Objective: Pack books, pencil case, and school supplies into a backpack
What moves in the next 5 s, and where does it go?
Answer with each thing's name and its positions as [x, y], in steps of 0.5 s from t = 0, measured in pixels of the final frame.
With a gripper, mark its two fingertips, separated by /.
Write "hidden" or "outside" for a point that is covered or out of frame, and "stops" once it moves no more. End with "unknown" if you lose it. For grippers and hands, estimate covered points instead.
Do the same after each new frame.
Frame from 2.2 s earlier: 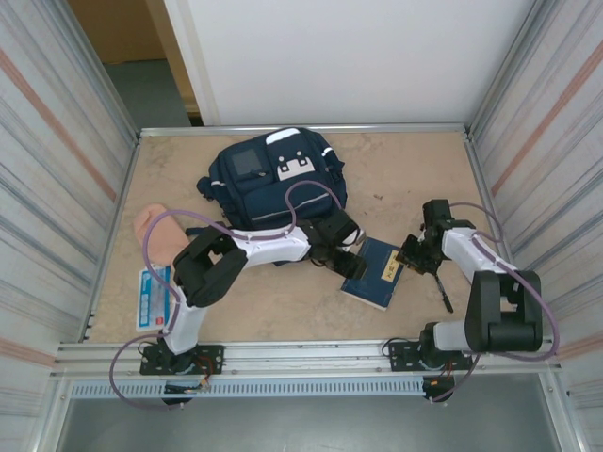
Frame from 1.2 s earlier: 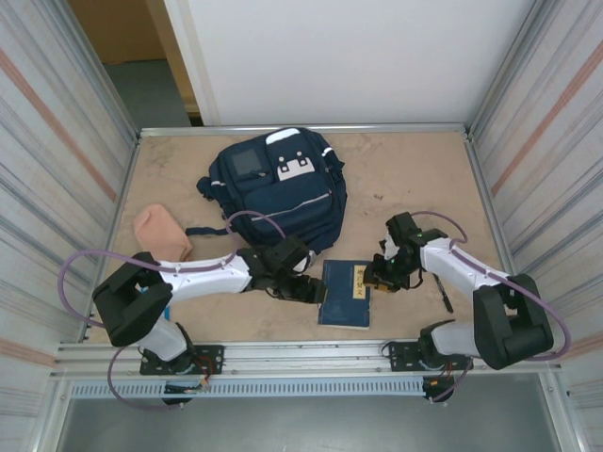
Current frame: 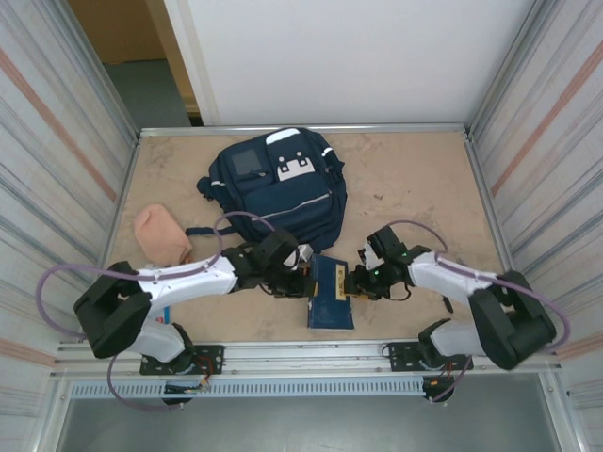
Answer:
dark blue book with yellow label: [330, 292] [302, 241] [293, 223] [297, 228] [307, 225] [339, 210] [380, 206] [385, 217] [379, 224] [355, 234] [327, 224]
navy backpack: [278, 193] [278, 193] [278, 193] [278, 193] [278, 193] [278, 193] [278, 193] [278, 191] [279, 191] [288, 200] [296, 210]
robot's left gripper: [305, 278]/[305, 278] [274, 234]/[275, 233] [266, 217]/[266, 216] [268, 226]/[268, 225] [280, 225]/[280, 224] [260, 224]/[274, 203] [252, 210]/[279, 223] [267, 197]/[284, 210] [282, 202]/[282, 202] [278, 161]/[279, 162] [277, 161]/[278, 161]
robot's right gripper: [345, 291]/[353, 294] [353, 242]/[369, 257] [318, 236]/[330, 262] [323, 220]/[326, 231] [319, 224]/[319, 227] [346, 211]/[347, 213] [392, 209]/[394, 210] [395, 217]/[397, 219] [392, 218]/[394, 220] [369, 236]/[371, 238] [335, 219]/[337, 220]

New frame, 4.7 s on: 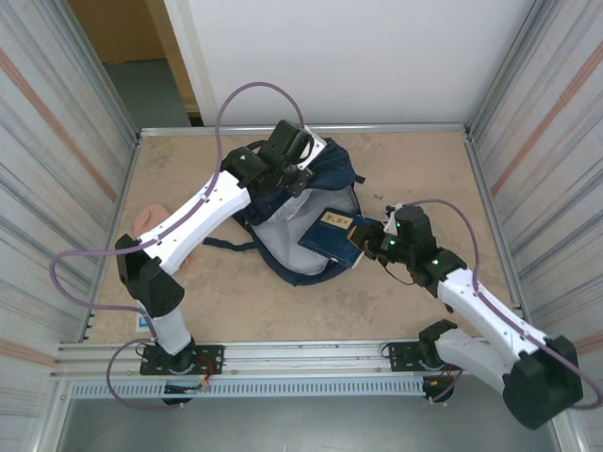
dark blue book with yellow label: [338, 237] [317, 213] hidden hidden hidden hidden hidden hidden hidden hidden hidden
robot's left gripper: [277, 158]/[278, 159] [280, 165]/[281, 165] [285, 165]/[286, 165] [288, 166]/[289, 166] [274, 166]/[275, 166] [275, 169]/[276, 169] [287, 175]/[289, 175] [250, 207]/[266, 207] [215, 227]/[231, 222] [230, 228]/[230, 228] [241, 237]/[241, 237]
robot's right gripper: [349, 234]/[351, 236] [326, 198]/[328, 200] [308, 202]/[310, 204] [296, 193]/[297, 195] [293, 184]/[298, 193] [301, 195]/[309, 208] [342, 211]/[350, 224] [363, 219]/[378, 228] [317, 254]/[336, 255] [319, 257]/[339, 256] [329, 217]/[349, 216]

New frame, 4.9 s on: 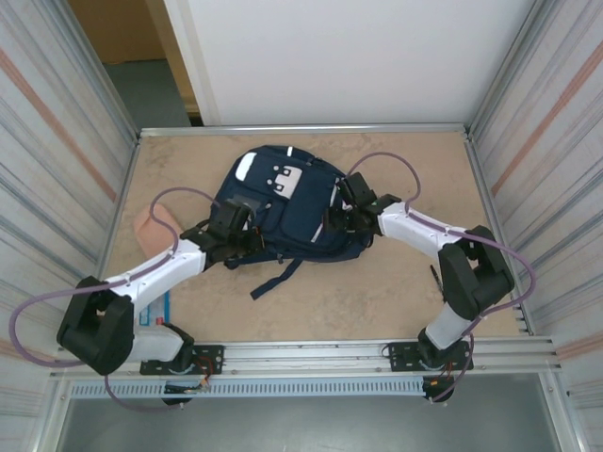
navy backpack: [293, 206] [295, 209] [297, 211] [299, 212] [300, 212] [302, 211] [311, 208] [315, 212] [308, 222] [308, 220] [310, 208]
robot's left gripper: [241, 235]/[241, 235] [249, 238]/[249, 238] [256, 240]/[256, 240] [259, 235]/[259, 235] [257, 233]/[257, 233] [246, 231]/[246, 231] [249, 209]/[250, 209] [227, 219]/[237, 212] [239, 251]/[254, 241] [242, 248]/[242, 248] [237, 221]/[237, 221]
robot's right gripper: [329, 221]/[349, 221] [312, 252]/[332, 247] [279, 263]/[298, 261] [297, 255]/[303, 255] [300, 255]/[301, 255] [317, 264]/[317, 264] [329, 275]/[330, 275] [300, 277]/[300, 277] [280, 286]/[280, 286] [289, 283]/[289, 283] [330, 268]/[330, 268]

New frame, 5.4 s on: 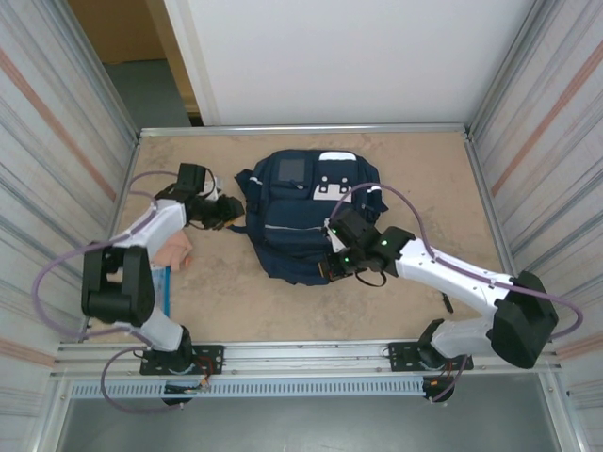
robot's left gripper: [219, 218]/[227, 212] [222, 257]/[234, 246] [228, 250]/[229, 250] [231, 223]/[231, 223] [229, 222]/[242, 214] [228, 252]/[241, 242] [227, 250]/[228, 249] [213, 249]/[214, 248] [212, 253]/[222, 248] [220, 232]/[236, 229] [239, 232]/[256, 228]
robot's right gripper: [323, 268]/[323, 268] [281, 276]/[282, 276] [286, 279]/[286, 279] [327, 266]/[327, 266] [314, 260]/[314, 260] [299, 272]/[299, 272] [307, 272]/[307, 272] [335, 267]/[335, 267] [340, 268]/[350, 265] [342, 242]/[361, 239] [335, 252]/[352, 250]

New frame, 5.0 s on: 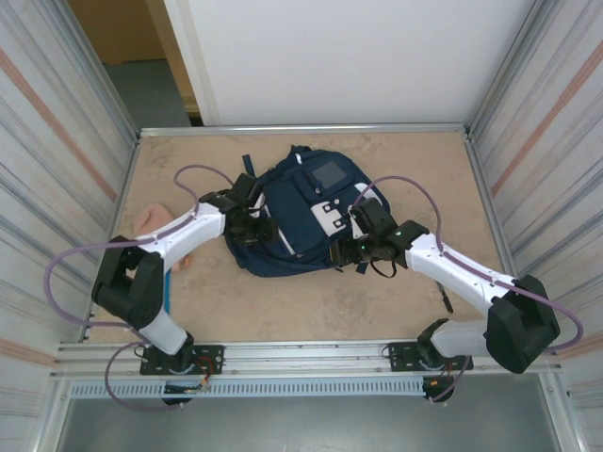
navy backpack: [308, 213] [311, 213] [310, 212] [313, 218] [314, 224] [314, 225] [315, 224] [321, 224] [328, 226] [337, 227] [341, 227]
robot's left gripper: [240, 232]/[256, 228] [256, 227]/[256, 227] [266, 206]/[266, 206] [268, 210]/[268, 210] [266, 212]/[266, 212] [266, 215]/[266, 215] [266, 215]/[267, 214] [271, 213]/[271, 213] [278, 211]/[278, 211] [282, 214]/[282, 214] [287, 219]/[287, 219]
robot's right gripper: [335, 253]/[352, 250] [336, 261]/[353, 258] [337, 250]/[353, 247] [338, 253]/[353, 250] [342, 268]/[356, 267] [338, 272]/[347, 272] [340, 271]/[342, 271] [343, 263]/[344, 262] [311, 273]/[312, 273] [287, 273]/[291, 273] [302, 264]/[316, 257]

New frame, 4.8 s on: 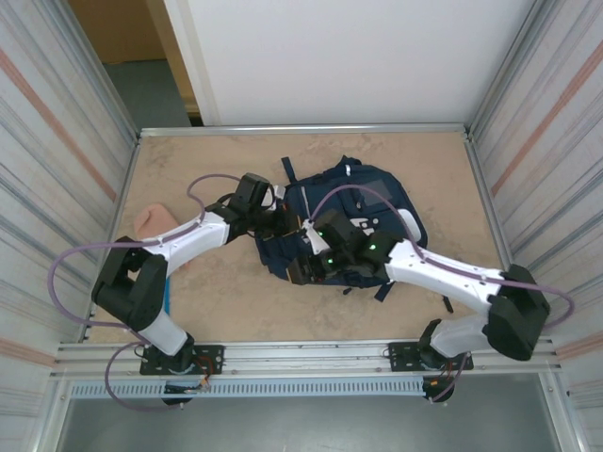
navy backpack: [340, 227] [342, 227] [345, 230] [348, 232] [349, 231] [344, 234] [338, 235] [337, 235] [337, 237] [342, 240] [347, 244]
robot's left gripper: [286, 219]/[287, 218] [289, 220]/[289, 220] [296, 226]/[297, 226] [292, 228]/[298, 225] [281, 255]/[291, 253] [284, 262]/[299, 260] [280, 255]/[295, 252] [284, 259]/[286, 259] [279, 253]/[281, 253] [277, 253]/[278, 253] [264, 240]/[265, 240]
robot's right gripper: [289, 274]/[302, 270] [319, 261]/[333, 250] [318, 265]/[328, 250] [317, 256]/[320, 252] [316, 255]/[318, 252] [312, 251]/[314, 249] [307, 252]/[310, 250] [307, 253]/[309, 251] [308, 247]/[310, 246] [316, 255]/[317, 253] [333, 255]/[334, 252]

